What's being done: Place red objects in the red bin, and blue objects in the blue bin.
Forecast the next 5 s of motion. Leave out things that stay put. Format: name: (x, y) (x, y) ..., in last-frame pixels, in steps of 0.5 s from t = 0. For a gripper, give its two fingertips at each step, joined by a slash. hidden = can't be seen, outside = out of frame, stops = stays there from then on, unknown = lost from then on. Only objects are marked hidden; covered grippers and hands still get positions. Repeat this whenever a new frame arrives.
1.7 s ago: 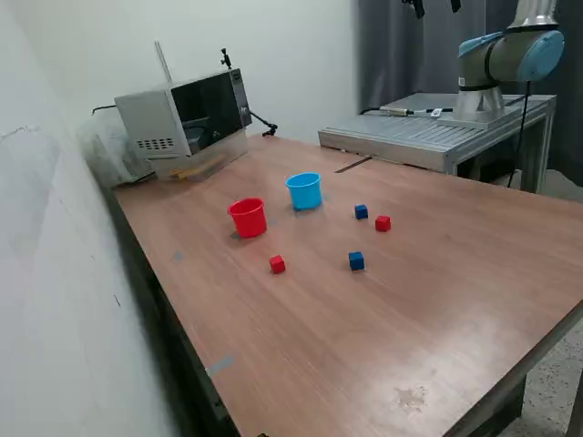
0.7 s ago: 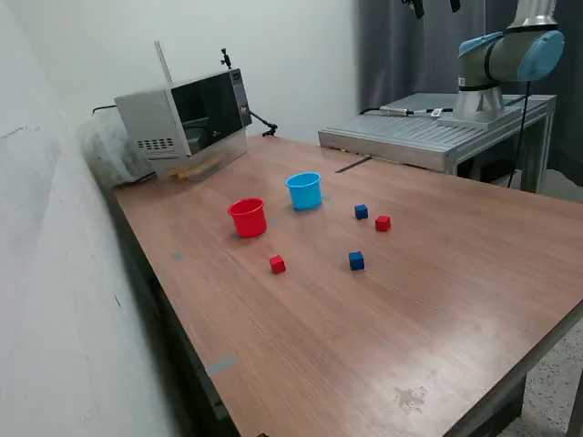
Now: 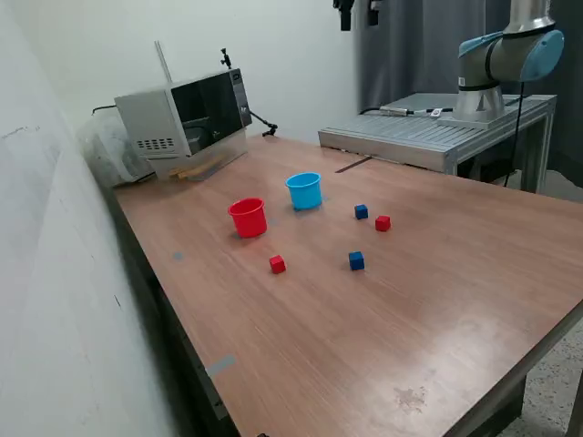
black two-finger gripper: (345, 30)/(373, 25) (332, 107)/(353, 112) (320, 185)/(332, 199) (335, 184)/(350, 200) (346, 184)/(362, 199) (351, 184)/(368, 200) (354, 185)/(373, 200) (351, 186)/(369, 200) (352, 190)/(369, 206) (354, 197)/(369, 210) (357, 204)/(366, 212)

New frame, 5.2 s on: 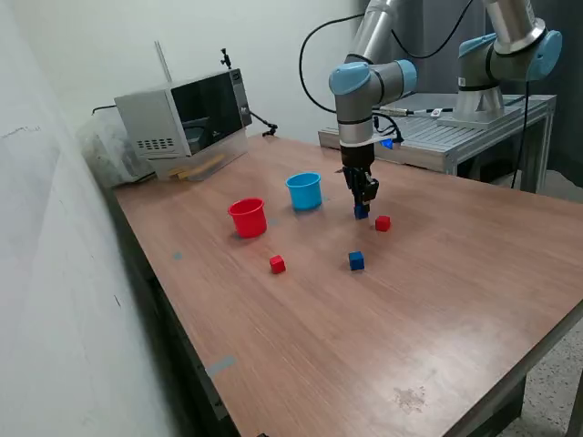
blue cube: (362, 212) (344, 190) (317, 155) (305, 166) (295, 176) hidden hidden hidden hidden hidden hidden
black two-finger gripper: (358, 206)/(365, 212) (342, 184)/(349, 190) (316, 150)/(321, 155) (304, 161)/(308, 166) (295, 171)/(297, 176) (299, 158)/(307, 168) (332, 117)/(353, 123) (344, 118)/(369, 123) (342, 178)/(362, 193) (361, 223)/(384, 246) (352, 234)/(370, 259)

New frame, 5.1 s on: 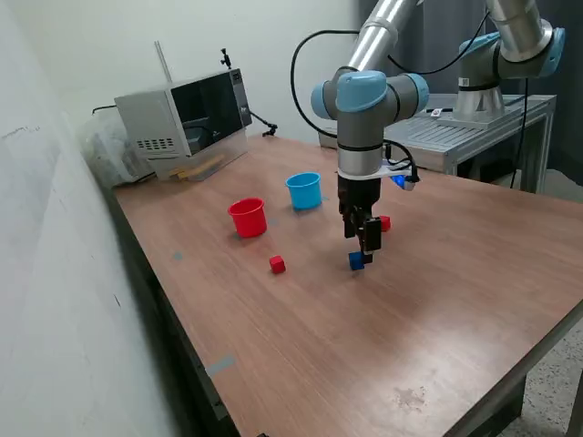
blue cube: (356, 260) (354, 259) (345, 242) (305, 178) (302, 160) (305, 162) (305, 162) hidden hidden hidden hidden
black two-finger gripper: (350, 237)/(367, 262) (352, 253)/(358, 264) (343, 238)/(349, 249) (303, 176)/(306, 184) (301, 158)/(302, 166) (304, 160)/(305, 167) (304, 160)/(306, 167) (302, 151)/(306, 163) (343, 105)/(372, 111) (357, 141)/(391, 148) (370, 177)/(410, 185)

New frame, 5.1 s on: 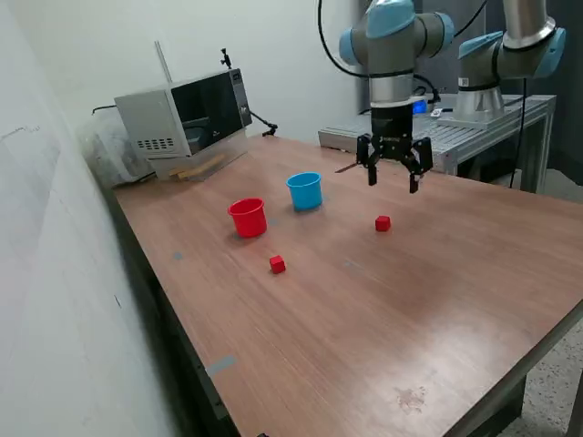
red cube: (383, 223) (383, 223) (383, 223) (383, 223) (383, 223) (383, 223) (387, 224) (383, 224) (374, 222) stops
black two-finger gripper: (373, 184)/(414, 192) (353, 197)/(389, 205) (373, 203)/(414, 209) (373, 204)/(414, 209) (374, 210)/(414, 215) (374, 214)/(414, 219) (383, 219)/(398, 223) (380, 219)/(394, 223) (372, 217)/(403, 221) (370, 212)/(410, 217) (366, 208)/(406, 213)

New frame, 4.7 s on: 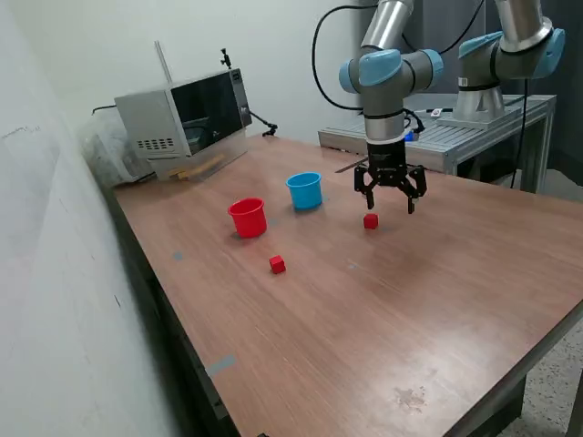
red cube: (371, 221) (371, 221) (371, 221) (373, 221) (373, 220) (348, 200) (293, 160) (244, 162) (237, 172) (240, 180) hidden
black two-finger gripper: (371, 208)/(411, 213) (363, 208)/(403, 213) (363, 214)/(402, 218) (366, 217)/(392, 222) (368, 218)/(383, 223) (344, 198)/(357, 203) (290, 157)/(300, 164) (242, 159)/(250, 167) (235, 169)/(243, 176) (238, 177)/(245, 184) (248, 153)/(259, 160)

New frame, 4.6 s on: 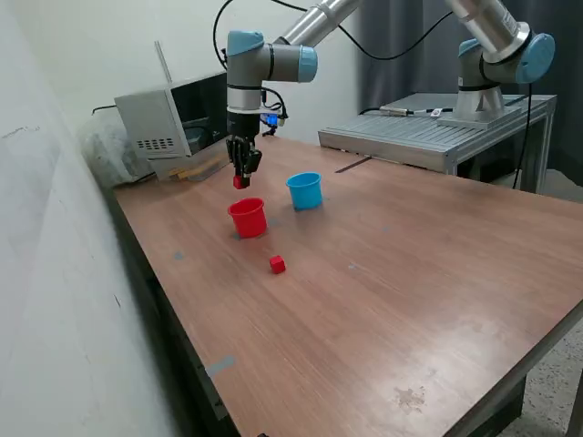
red cube: (277, 264) (277, 264) (277, 264) (277, 264) (277, 264) (277, 264) (277, 264) (277, 264) (277, 264) (276, 264) (268, 233)
black two-finger gripper: (239, 178)/(245, 186) (250, 147)/(262, 153) (261, 115)/(280, 121) (270, 98)/(293, 105) (270, 144)/(290, 156) (270, 189)/(287, 206) (270, 228)/(284, 248) (272, 238)/(285, 256) (273, 249)/(286, 264) (274, 255)/(282, 266) (265, 224)/(273, 234)

